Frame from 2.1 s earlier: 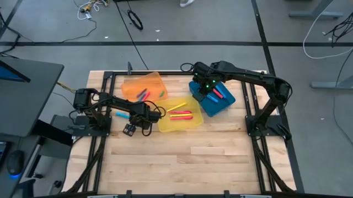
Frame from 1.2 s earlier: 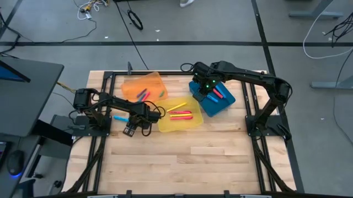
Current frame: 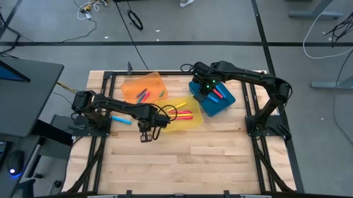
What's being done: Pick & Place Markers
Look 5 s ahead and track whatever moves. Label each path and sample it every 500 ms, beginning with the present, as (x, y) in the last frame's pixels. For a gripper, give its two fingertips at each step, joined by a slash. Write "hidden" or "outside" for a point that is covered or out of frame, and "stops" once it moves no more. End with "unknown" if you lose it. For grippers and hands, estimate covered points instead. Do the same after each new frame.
robot's left gripper: (144, 128)/(144, 128) (146, 129)/(146, 129) (137, 129)/(137, 132) (125, 125)/(124, 134) (127, 123)/(125, 131) (127, 124)/(125, 132) (126, 127)/(124, 133) (125, 129)/(124, 132) (125, 130)/(125, 130) (130, 127)/(130, 130) (129, 121)/(128, 128)

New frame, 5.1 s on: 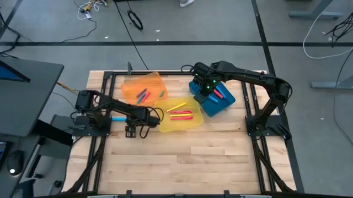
light blue marker: (120, 119) (120, 119) (120, 120) (120, 121) (120, 122) (120, 124) (119, 125) (122, 126) (125, 126) hidden hidden
robot's left gripper: (128, 119)/(127, 126) (129, 119)/(128, 126) (126, 121)/(125, 128) (126, 122)/(125, 129) (126, 124)/(125, 130) (126, 125)/(125, 130) (126, 126)/(125, 129) (126, 126)/(125, 129) (136, 125)/(136, 127) (146, 116)/(146, 118) (157, 96)/(157, 99)
robot's right gripper: (200, 98)/(202, 96) (200, 98)/(202, 96) (200, 98)/(201, 96) (199, 97)/(201, 95) (199, 97)/(201, 95) (199, 98)/(201, 96) (199, 98)/(201, 96) (200, 98)/(202, 97) (203, 100)/(204, 98) (206, 100)/(208, 98) (209, 95)/(210, 92)

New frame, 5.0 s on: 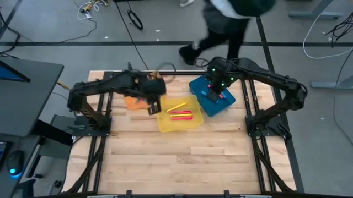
light blue marker: hidden (173, 68) (177, 70) (184, 72) (183, 71) (185, 72) (201, 68) (211, 74) (209, 83) (209, 93) (209, 98)
robot's left gripper: (157, 96)/(157, 99) (172, 62)/(174, 65) (176, 64)/(178, 67) (184, 66)/(185, 69) (183, 66)/(185, 69) (182, 62)/(185, 69) (165, 54)/(171, 63) (156, 52)/(163, 61) (154, 56)/(160, 64) (151, 60)/(158, 67) (151, 60)/(158, 67)
robot's right gripper: (209, 95)/(210, 92) (190, 78)/(191, 75) (187, 80)/(186, 68) (185, 82)/(183, 71) (184, 79)/(184, 75) (184, 79)/(184, 77) (199, 75)/(199, 73) (214, 73)/(215, 72) (212, 89)/(213, 88) (210, 96)/(212, 95) (210, 103)/(211, 103)

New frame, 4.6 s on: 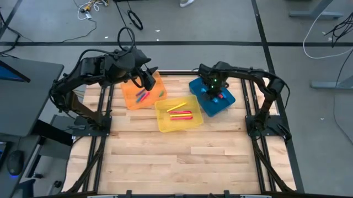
light blue marker: (209, 95) (208, 99) (206, 100) (204, 102) stops
robot's right gripper: (211, 99)/(213, 98) (209, 104)/(211, 103) (209, 105)/(216, 101) (217, 99)/(220, 98) (206, 101)/(206, 101) (216, 119)/(216, 119) (232, 117)/(232, 117) (235, 117)/(235, 117) (230, 119)/(230, 119) (224, 124)/(224, 124) (223, 126)/(222, 125)

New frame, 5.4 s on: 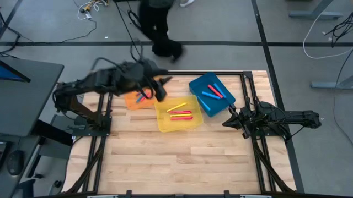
robot's left gripper: (167, 70)/(171, 76) (180, 89)/(181, 89) (155, 88)/(155, 88) (136, 94)/(136, 94) (132, 98)/(132, 98) (137, 107)/(137, 107) stops

